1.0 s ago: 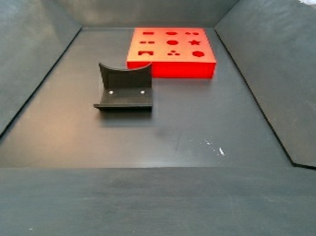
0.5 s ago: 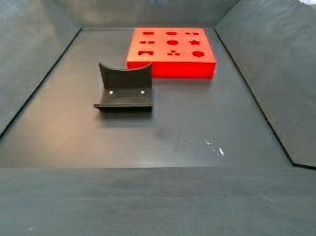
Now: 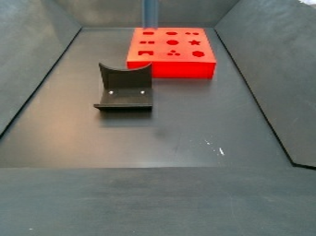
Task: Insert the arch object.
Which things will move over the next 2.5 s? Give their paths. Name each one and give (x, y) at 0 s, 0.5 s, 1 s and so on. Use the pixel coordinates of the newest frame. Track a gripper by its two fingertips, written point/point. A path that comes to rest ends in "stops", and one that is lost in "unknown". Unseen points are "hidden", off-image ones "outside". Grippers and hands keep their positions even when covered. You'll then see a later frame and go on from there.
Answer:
blue arch peg: (150, 8) (142, 23) (144, 29) (146, 33) (145, 38) (143, 48)
robot gripper: outside (132, 17)/(152, 17) (134, 24)/(154, 24) (136, 27)/(155, 27) (136, 33)/(154, 32) (134, 44)/(151, 43)

